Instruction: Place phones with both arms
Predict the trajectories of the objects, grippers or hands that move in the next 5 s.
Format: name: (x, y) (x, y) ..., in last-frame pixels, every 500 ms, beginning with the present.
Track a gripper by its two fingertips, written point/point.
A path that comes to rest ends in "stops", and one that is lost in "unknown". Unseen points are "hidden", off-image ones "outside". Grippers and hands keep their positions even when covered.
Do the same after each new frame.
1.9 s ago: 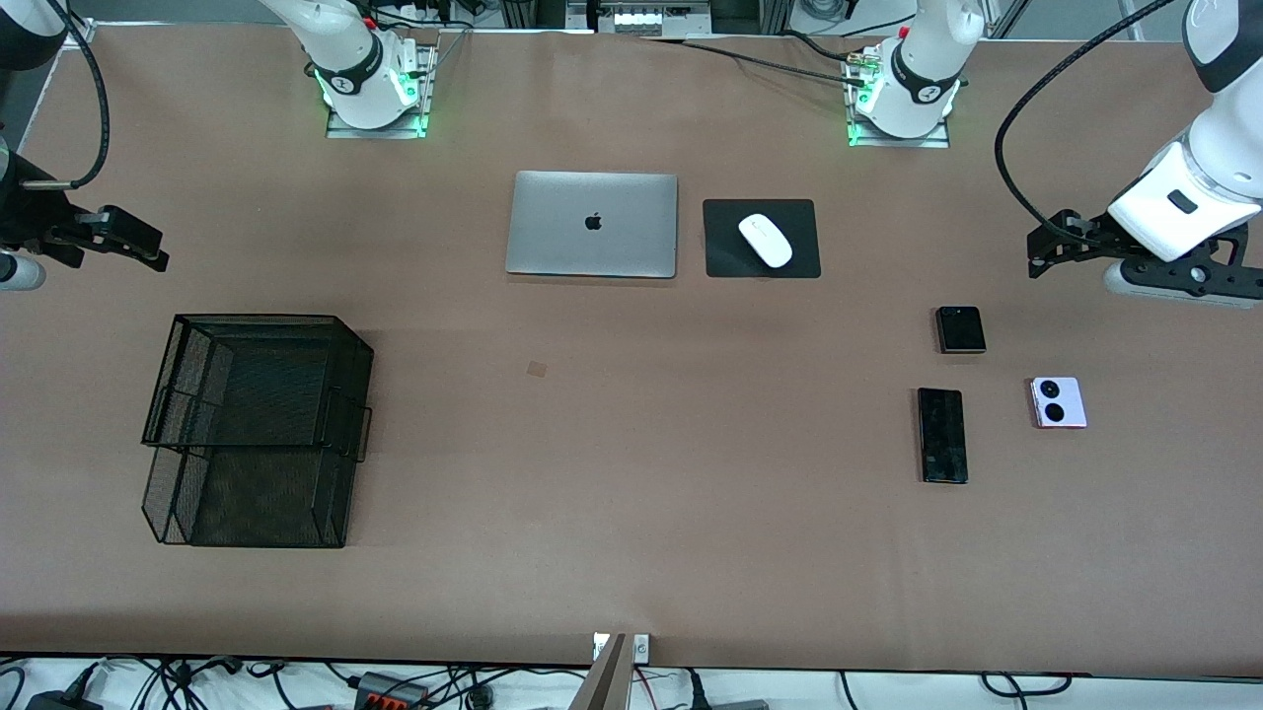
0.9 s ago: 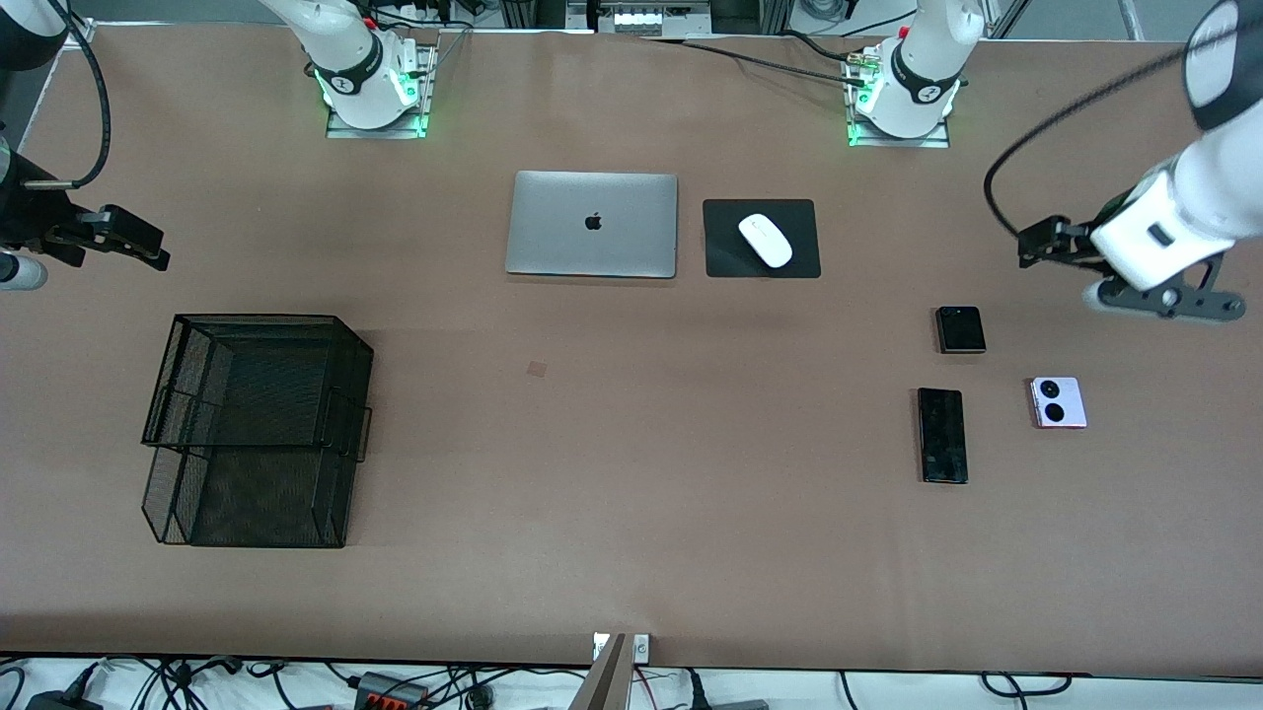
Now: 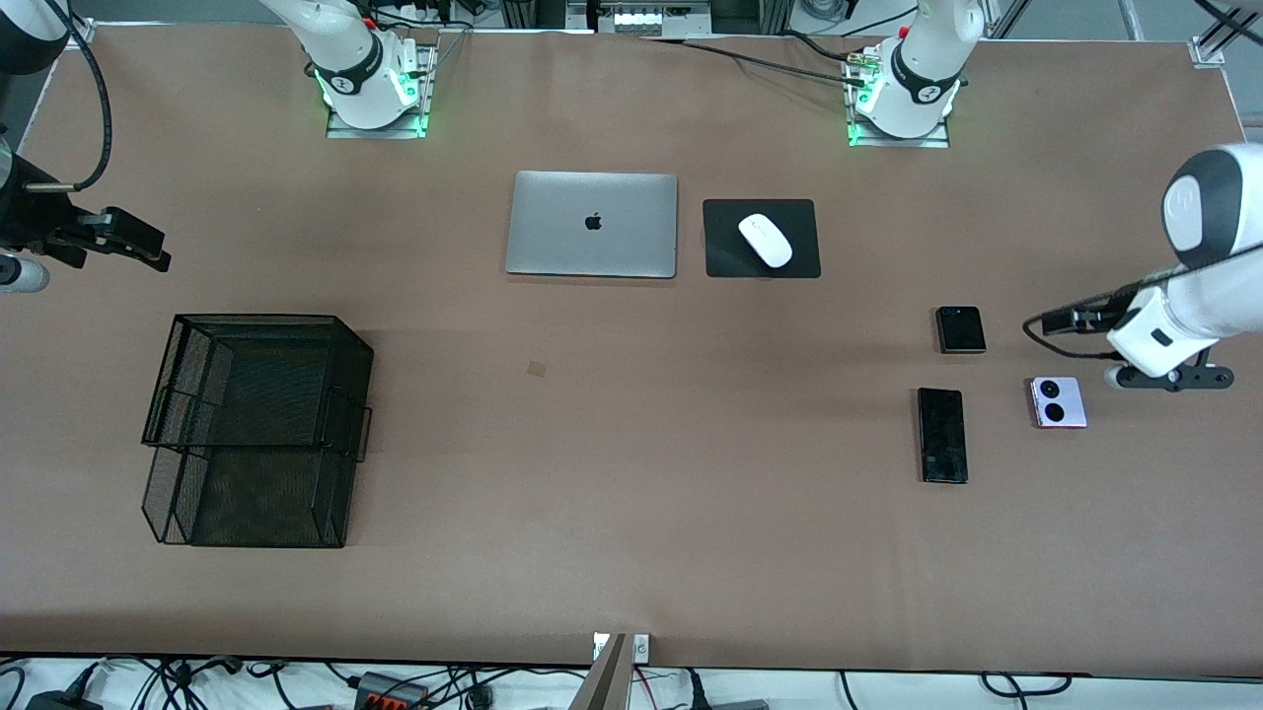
lilac folded flip phone: (1058, 402) (1058, 402) (1058, 402) (1058, 402) (1059, 404) (1048, 404) (961, 394) (790, 380) (636, 366) (620, 363) (620, 363)
robot's left gripper: (1047, 332)/(1111, 331) (1056, 388)/(1113, 391) (1046, 393)/(1099, 398) (1036, 396)/(1087, 400) (1035, 398)/(1078, 401) (1032, 401)/(1077, 406) (932, 374)/(978, 387) (712, 364)/(757, 371) (607, 354)/(649, 357) (599, 353)/(648, 357) (776, 380)/(831, 369)
robot's right gripper: (87, 262)/(163, 265) (87, 264)/(164, 267) (87, 264)/(164, 268) (89, 267)/(165, 271) (88, 266)/(164, 269) (88, 264)/(164, 268) (110, 294)/(184, 297) (148, 314)/(219, 314) (168, 327)/(237, 326) (187, 336)/(254, 334) (254, 351)/(320, 342)

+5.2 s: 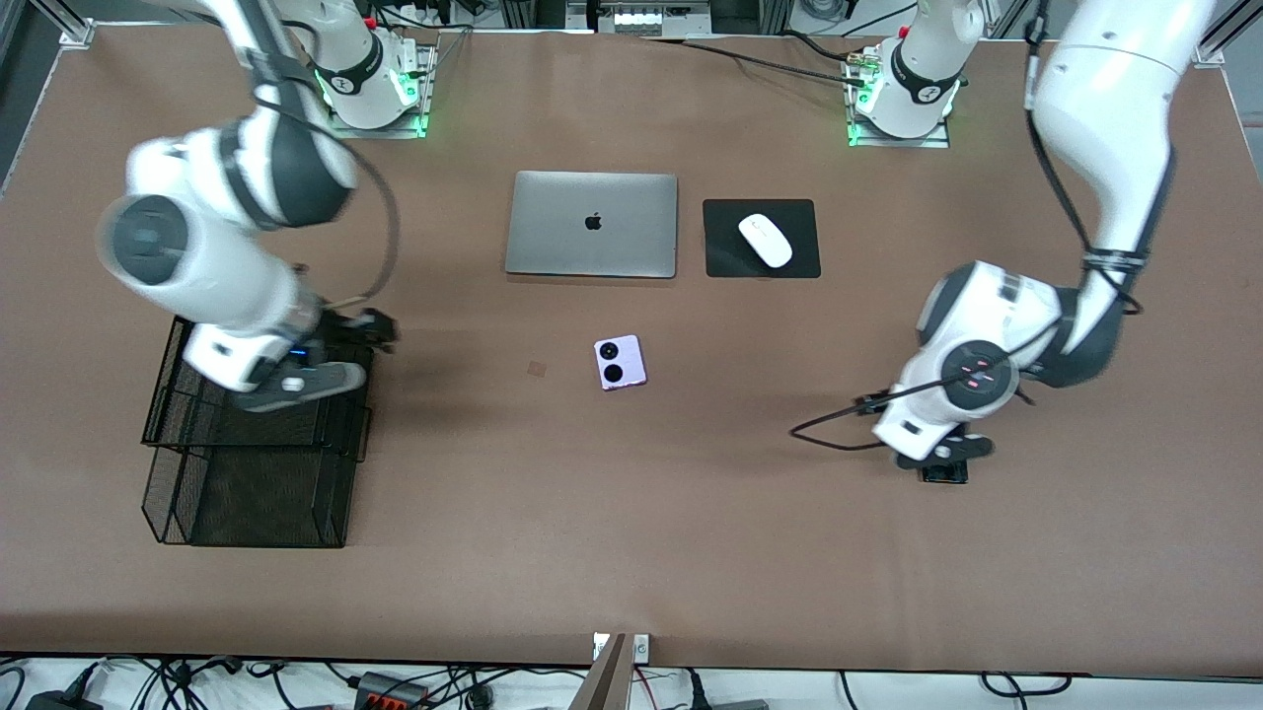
lilac folded flip phone: (620, 363) (620, 363) (620, 363) hidden hidden (620, 363) (620, 363) (618, 369) (489, 371) (358, 373) (267, 375)
long black smartphone: (941, 436) (941, 436) (941, 436) (941, 436) (941, 436) (941, 436) (941, 436) (941, 436) (844, 416) (745, 396) (672, 382)
robot's left gripper: (873, 406)/(930, 396) (932, 415)/(988, 416) (913, 420)/(967, 424) (910, 426)/(963, 432) (914, 427)/(966, 433) (917, 429)/(969, 434) (917, 429)/(961, 434) (916, 429)/(960, 434) (884, 418)/(931, 429) (754, 383)/(799, 393) (610, 369)/(652, 372)
robot's right gripper: (326, 365)/(389, 349) (501, 383)/(554, 356) (581, 392)/(629, 366) (599, 386)/(645, 364) (600, 380)/(647, 361) (592, 375)/(638, 356) (600, 367)/(645, 348) (590, 374)/(630, 357) (474, 396)/(527, 388) (298, 372)/(353, 381) (229, 357)/(283, 365)

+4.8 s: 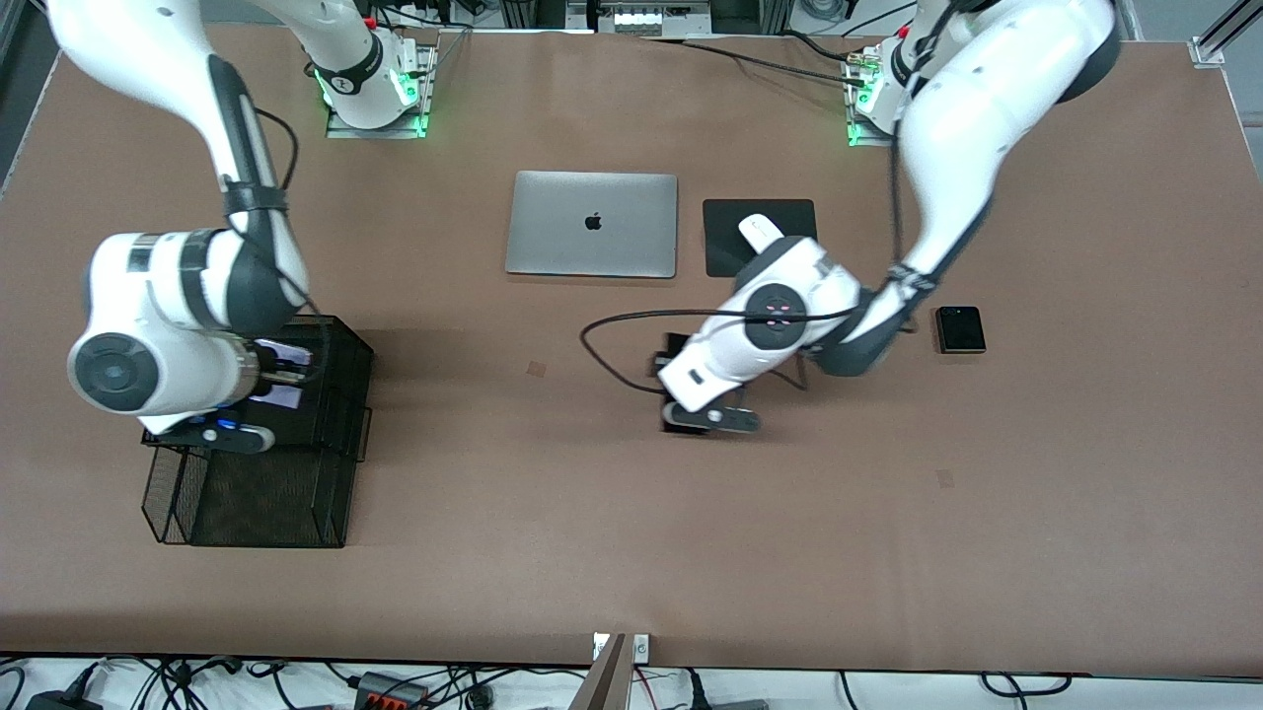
lilac folded flip phone: (280, 375) (247, 377) (214, 378) stops
long black smartphone: (687, 385) (650, 378) (613, 372) (608, 371) (608, 371) (608, 371) (608, 371) (610, 371) (569, 384) (478, 389) (357, 381)
small black folded flip phone: (959, 329) (959, 329) (959, 329) (959, 329) (959, 329) (959, 329) (959, 329) (959, 329) (950, 337) (889, 340) (776, 342)
robot's left gripper: (662, 376)/(706, 381) (584, 354)/(623, 355) (616, 363)/(667, 364) (793, 362)/(850, 359) (897, 353)/(955, 350) (922, 321)/(975, 317) (936, 328)/(987, 327) (936, 329)/(985, 329) (937, 331)/(977, 332) (879, 342)/(923, 349) (712, 340)/(756, 343)
robot's right gripper: (252, 363)/(307, 373) (198, 361)/(251, 367) (178, 370)/(236, 375) (248, 393)/(312, 388) (421, 406)/(481, 397) (528, 392)/(582, 383) (583, 375)/(634, 366) (588, 376)/(637, 367) (589, 377)/(631, 370) (445, 390)/(496, 392) (309, 376)/(360, 379)

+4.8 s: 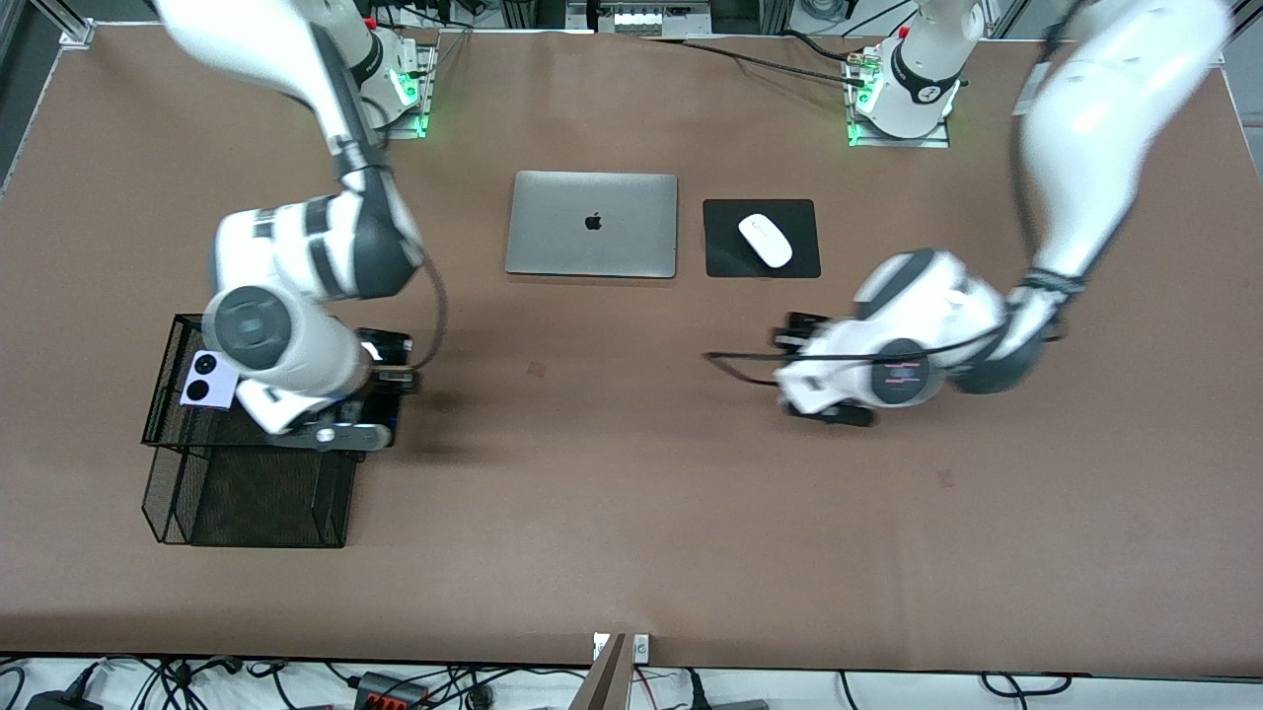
long black smartphone: (379, 385) (326, 375) (273, 365) (282, 379) stops
small black folded flip phone: (807, 337) (729, 348) (652, 359) stops
robot's left gripper: (782, 334)/(827, 341) (650, 351)/(692, 354) (628, 355)/(671, 357) (682, 364)/(735, 363) (835, 349)/(899, 349) (949, 319)/(1022, 332) (1017, 291)/(1095, 307) (1031, 264)/(1111, 276) stops
robot's right gripper: (347, 385)/(400, 388) (268, 363)/(319, 364) (248, 348)/(298, 350) (252, 369)/(303, 372) (240, 385)/(303, 386) (366, 397)/(430, 387) (511, 394)/(568, 382) (587, 375)/(639, 363) (623, 363)/(673, 355) (627, 365)/(676, 357) (632, 368)/(673, 361)

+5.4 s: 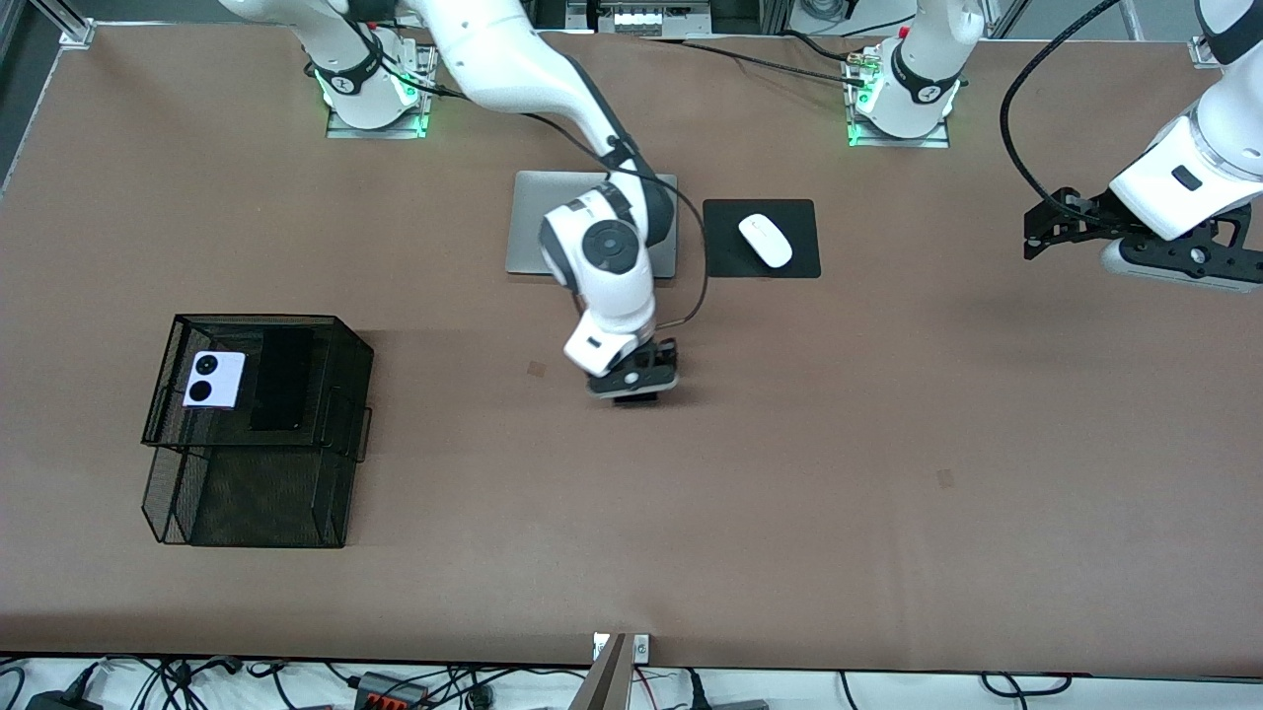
small black folded flip phone: (635, 381) (466, 418) (327, 457) (239, 480) (262, 485) stops
robot's right gripper: (610, 387)/(653, 381) (439, 422)/(493, 424) (270, 460)/(326, 460) (219, 482)/(270, 481) (234, 487)/(284, 485) (200, 487)/(263, 482) (181, 398)/(244, 391) (178, 372)/(242, 368) (131, 351)/(205, 354) (88, 320)/(163, 325) (99, 267)/(173, 272)

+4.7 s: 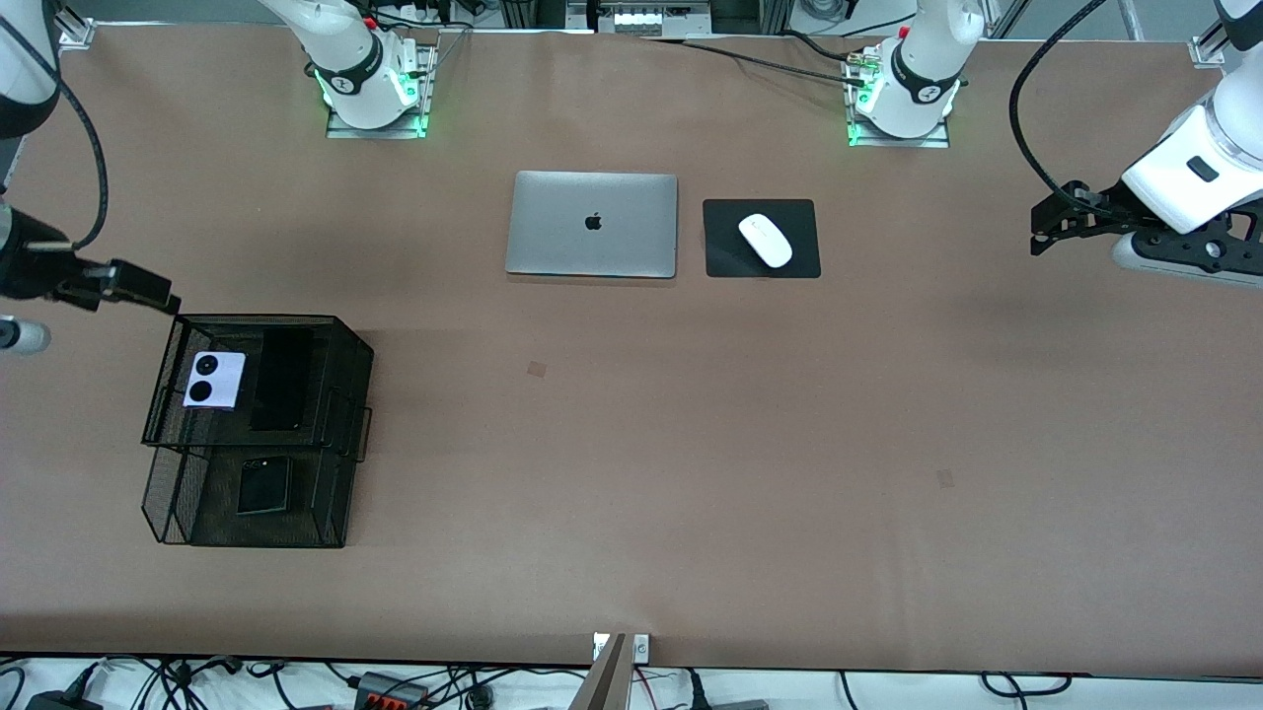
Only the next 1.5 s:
robot's right gripper: (100, 305)/(173, 309) (99, 245)/(173, 250) stops

